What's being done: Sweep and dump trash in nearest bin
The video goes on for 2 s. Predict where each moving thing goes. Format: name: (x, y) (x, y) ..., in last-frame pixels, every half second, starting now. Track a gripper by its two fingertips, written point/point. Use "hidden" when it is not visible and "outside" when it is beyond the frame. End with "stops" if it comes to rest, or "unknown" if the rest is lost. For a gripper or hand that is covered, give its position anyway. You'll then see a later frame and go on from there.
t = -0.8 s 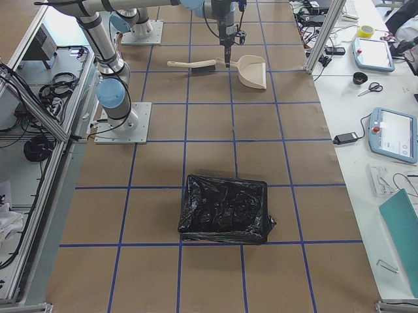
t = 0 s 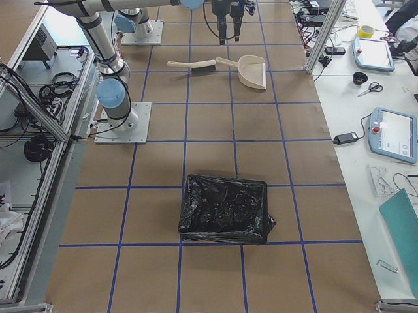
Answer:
robot's left gripper: (235, 35)/(235, 43) (238, 1)/(238, 8) outside outside outside

